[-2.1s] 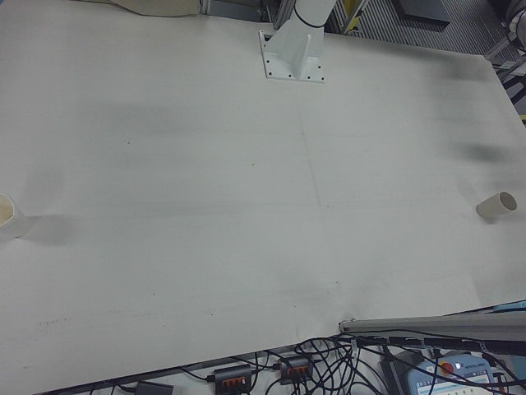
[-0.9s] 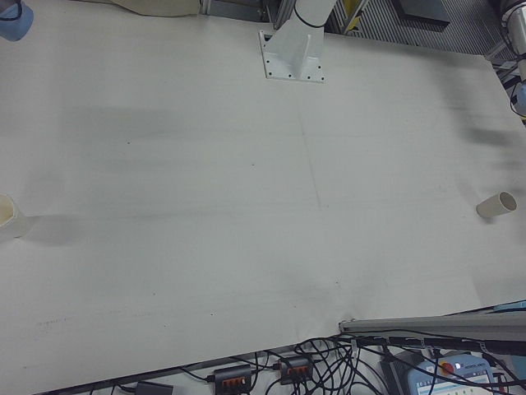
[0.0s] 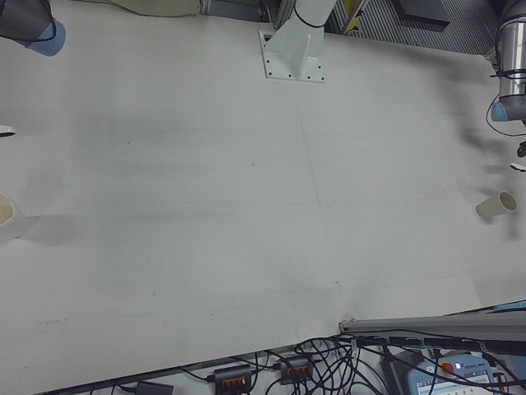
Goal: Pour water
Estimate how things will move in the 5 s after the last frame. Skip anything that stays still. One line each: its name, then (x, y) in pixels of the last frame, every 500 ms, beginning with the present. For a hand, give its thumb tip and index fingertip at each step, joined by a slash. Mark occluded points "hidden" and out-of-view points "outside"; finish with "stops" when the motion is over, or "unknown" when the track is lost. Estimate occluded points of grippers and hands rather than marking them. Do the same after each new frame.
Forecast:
beige cup: (496, 205) (496, 205) (496, 205) (496, 205) (495, 205) (492, 203) (490, 202) (489, 202) (490, 202) (492, 198) (498, 186)
left robot hand: (15, 131)/(0, 185) (10, 129)/(0, 184) (9, 129)/(0, 184) (5, 128)/(0, 182) (2, 128)/(0, 181) outside outside outside outside outside outside
right robot hand: (510, 165)/(524, 212) (497, 172)/(524, 219) (492, 176)/(524, 223) (488, 179)/(524, 225) (484, 181)/(520, 225) (480, 183)/(508, 220) (477, 184)/(496, 215) (476, 189)/(491, 213) (478, 193)/(491, 213) (481, 190)/(494, 209) (487, 176)/(502, 198)

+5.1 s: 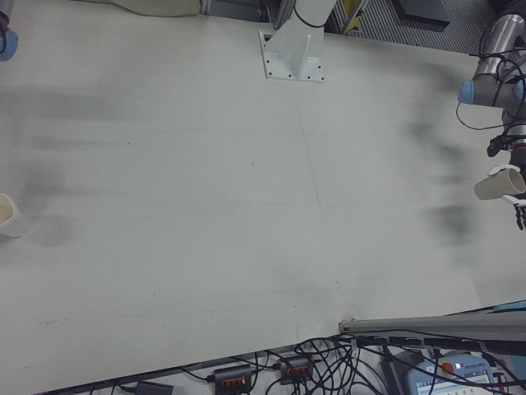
beige cup: (499, 184) (505, 180) (511, 176) (516, 174) (519, 175) (519, 175) (512, 178) (444, 170) (382, 162) (350, 154) (317, 146)
white paper cup: (7, 216) (7, 216) (7, 216) (7, 216) (5, 211) (1, 202) (8, 176) (92, 139) (170, 111) (218, 127) (265, 143)
left robot hand: outside outside outside (31, 193)/(0, 250) (33, 195)/(0, 241) (18, 196)/(0, 228) (31, 171)/(9, 202) (104, 128)/(97, 174) (173, 95)/(178, 153) (224, 111)/(228, 163) (275, 127)/(277, 173)
right robot hand: (488, 174)/(503, 197) (495, 169)/(510, 192) (502, 165)/(517, 188) (508, 163)/(524, 186) (510, 163)/(524, 187) (510, 164)/(524, 188) (503, 164)/(521, 190) (432, 156)/(444, 182) (367, 148)/(374, 175) (336, 140)/(340, 181) (305, 133)/(305, 186)

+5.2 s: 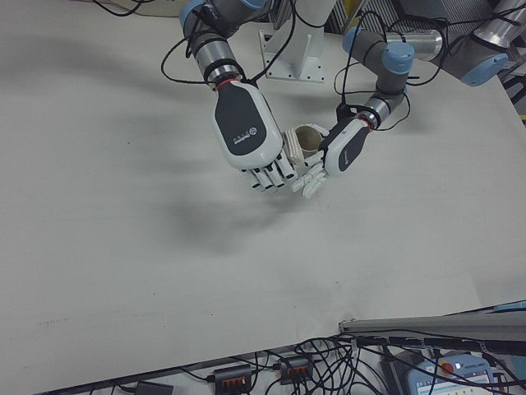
beige cup: (306, 143) (316, 156) (326, 169) (400, 179) (424, 187) (448, 194) (472, 202) (477, 207) stops
white paper cup: (283, 149) (287, 144) (291, 139) (227, 123) hidden hidden hidden hidden hidden hidden hidden
left robot hand: (293, 133)/(295, 176) (295, 130)/(299, 171) (297, 126)/(302, 165) (227, 110)/(229, 163) outside outside outside outside outside outside outside
right robot hand: (294, 130)/(293, 188) (303, 142)/(304, 186) (312, 155)/(316, 183) (386, 166)/(395, 193) (410, 176)/(420, 199) (434, 185)/(445, 206) (457, 194)/(470, 212) (463, 199)/(477, 217) (465, 194)/(489, 224) (467, 189)/(501, 231) (468, 185)/(510, 236)

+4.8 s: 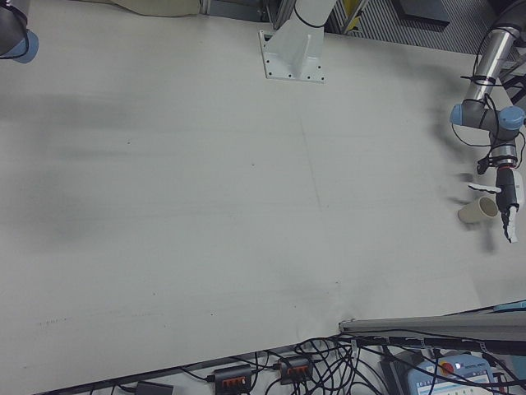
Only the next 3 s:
left robot hand: outside outside outside (13, 212)/(1, 251) (20, 209)/(4, 252) (7, 204)/(1, 257) (0, 202)/(0, 259)

